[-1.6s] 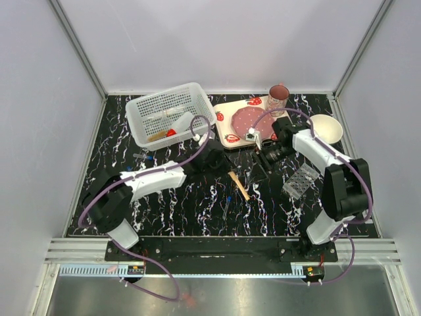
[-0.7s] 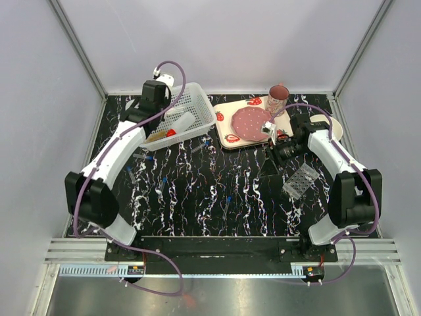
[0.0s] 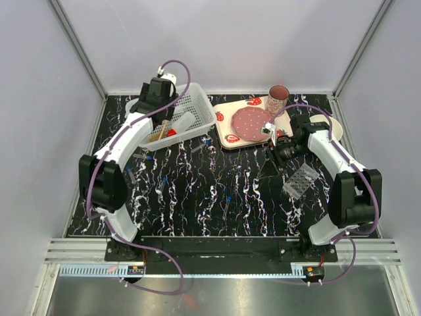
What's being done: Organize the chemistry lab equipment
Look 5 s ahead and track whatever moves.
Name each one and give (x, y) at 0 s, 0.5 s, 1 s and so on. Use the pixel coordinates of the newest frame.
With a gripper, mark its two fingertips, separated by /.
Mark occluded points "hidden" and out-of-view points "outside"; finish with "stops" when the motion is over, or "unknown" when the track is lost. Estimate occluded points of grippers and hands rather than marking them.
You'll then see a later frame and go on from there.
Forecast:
blue-capped test tube: (162, 185) (162, 185) (162, 185) (162, 185) (162, 185) (162, 185) (184, 183) (232, 179) (248, 179) (252, 177) (271, 173)
left gripper: (158, 123)/(171, 120) (160, 154)/(173, 145) (162, 180)/(175, 167) (159, 183)/(173, 176) (158, 185)/(170, 183) (159, 187)/(166, 186) (181, 188)/(186, 186) (229, 187)/(233, 183) (246, 185)/(250, 182) (249, 186)/(254, 182) (217, 181)/(228, 171)
right gripper: (259, 176)/(264, 163) (262, 174)/(264, 164) (263, 176)/(264, 169) (261, 183)/(265, 176) (261, 183)/(265, 177) (261, 183)/(265, 176) (259, 180)/(263, 173) (253, 176)/(256, 167) (250, 176)/(251, 168) (252, 173)/(254, 170) (273, 169)/(273, 166)

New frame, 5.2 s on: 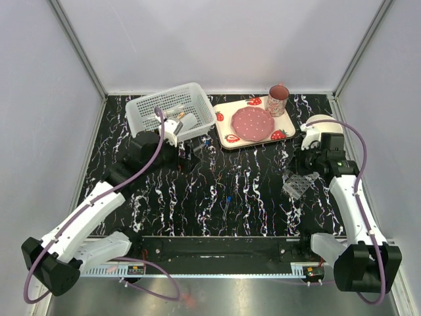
blue-capped test tube: (288, 169) (308, 160) (308, 160) (307, 160) (306, 163) (306, 164) stops
left gripper: (188, 172)/(200, 160) (175, 186)/(186, 171) stops
right gripper: (291, 167)/(289, 164) (312, 158)/(309, 155) (311, 158)/(308, 154) (310, 157)/(308, 154) (309, 160)/(306, 157) stops

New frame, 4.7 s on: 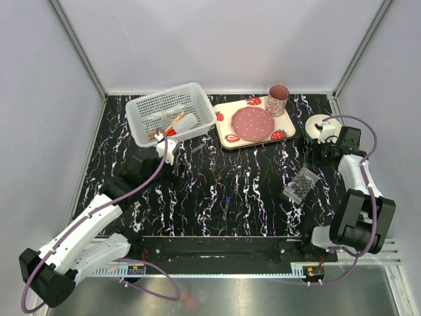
blue-capped test tube: (227, 207) (227, 207) (227, 207) (227, 207) (227, 207) (227, 207) (227, 207) (227, 207) (227, 207) (234, 202) (250, 191)
left gripper: (176, 187)/(186, 172) (176, 187)/(186, 172) (176, 187)/(186, 172) (176, 187)/(186, 172) (179, 189)/(190, 175) (200, 203)/(212, 192) (215, 208)/(228, 206) (224, 211)/(236, 214) (224, 211)/(232, 214) (230, 208)/(236, 208) (244, 200)/(248, 196)
right gripper: (311, 162)/(307, 157) (311, 161)/(307, 157) (311, 161)/(307, 157) (310, 160)/(307, 157) (310, 158)/(306, 155) (307, 153)/(300, 147) (299, 164)/(291, 156) (294, 171)/(286, 162) (294, 171)/(286, 162) (285, 172)/(281, 162) (263, 178)/(267, 168)

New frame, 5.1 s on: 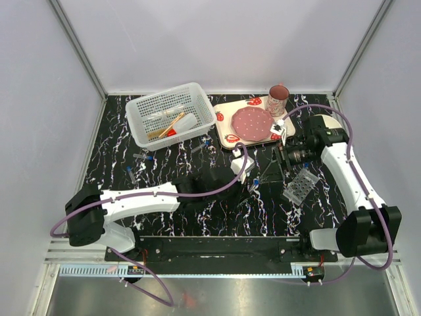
blue-capped test tube: (251, 190) (254, 185) (256, 180) (271, 173) (289, 168) (306, 165) stops
left gripper: (245, 199)/(249, 195) (247, 196)/(251, 192) (249, 194)/(254, 189) (219, 184)/(230, 172) (192, 179)/(205, 164) (174, 184)/(184, 169) stops
right gripper: (259, 182)/(262, 174) (256, 182)/(259, 176) (257, 179)/(258, 175) (275, 173)/(274, 169) (293, 167)/(291, 164) (310, 163)/(307, 160) (310, 162)/(306, 159) (309, 163)/(306, 160) (309, 164)/(304, 160) (309, 164)/(303, 161) (308, 164)/(298, 158)

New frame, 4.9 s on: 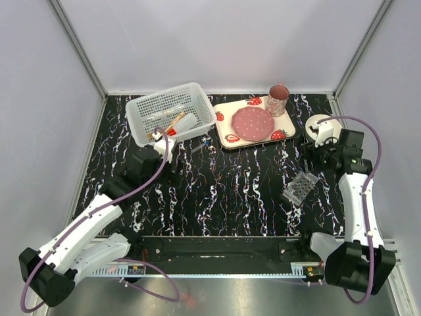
blue-capped test tube: (306, 167) (303, 173) stops
blue-capped test tube: hidden hidden (131, 174) (131, 174) (131, 174) hidden (182, 176) (208, 178) (255, 181) (268, 180) (274, 176)
left gripper: (174, 185)/(184, 171) (167, 176)/(178, 166) (143, 171)/(157, 162) (125, 176)/(139, 166) (125, 179)/(135, 172) (129, 177)/(136, 173) (158, 182)/(163, 178) (204, 189)/(208, 185) (250, 193)/(254, 190) (262, 196)/(266, 192) (249, 196)/(256, 188)
right gripper: (309, 163)/(300, 157) (295, 175)/(283, 166) (289, 180)/(276, 171) (289, 180)/(276, 171) (289, 180)/(276, 171) (289, 181)/(276, 171) (289, 182)/(276, 172) (282, 185)/(275, 174) (269, 187)/(274, 176) (267, 182)/(271, 171) (275, 174)/(276, 170)

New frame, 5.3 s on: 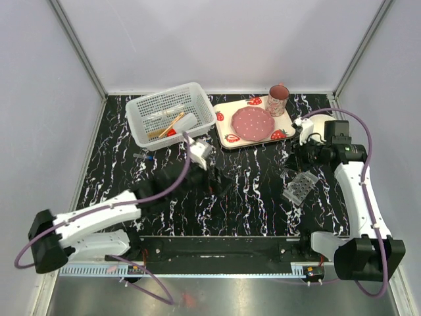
blue-capped test tube: (286, 169) (297, 170) (298, 174) stops
left gripper: (220, 197)/(232, 182) (175, 182)/(184, 168) (175, 188)/(184, 173) stops
right gripper: (288, 167)/(287, 163) (299, 168)/(296, 165) (301, 172)/(297, 169) (301, 173)/(297, 171) (301, 173)/(297, 171) (302, 173)/(298, 169) (304, 170)/(299, 166) (303, 165)/(298, 161) (303, 168)/(298, 164) (302, 171)/(298, 168) (304, 174)/(299, 170)

